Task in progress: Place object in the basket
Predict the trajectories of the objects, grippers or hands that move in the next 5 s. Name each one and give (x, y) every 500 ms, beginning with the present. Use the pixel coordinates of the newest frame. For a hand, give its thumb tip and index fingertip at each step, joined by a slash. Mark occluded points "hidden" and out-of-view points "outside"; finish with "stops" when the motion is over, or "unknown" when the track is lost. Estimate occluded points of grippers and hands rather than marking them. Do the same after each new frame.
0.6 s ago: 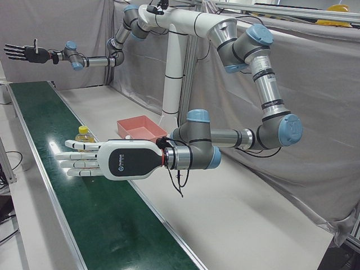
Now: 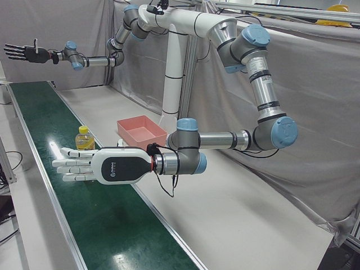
yellow-capped drink bottle: (87, 153) (87, 153) (87, 153) (88, 151) (90, 146) (92, 141) (106, 132) (121, 123) (136, 114) (138, 116) (140, 118)
right robot hand: (121, 140)/(60, 150) (117, 140)/(58, 150) (113, 140)/(56, 150) (109, 137)/(60, 145) (104, 132)/(70, 136) (100, 126)/(80, 127) (113, 119)/(96, 120) (126, 112)/(111, 112) (139, 105)/(127, 105) (141, 105)/(125, 107) (143, 106)/(123, 110)

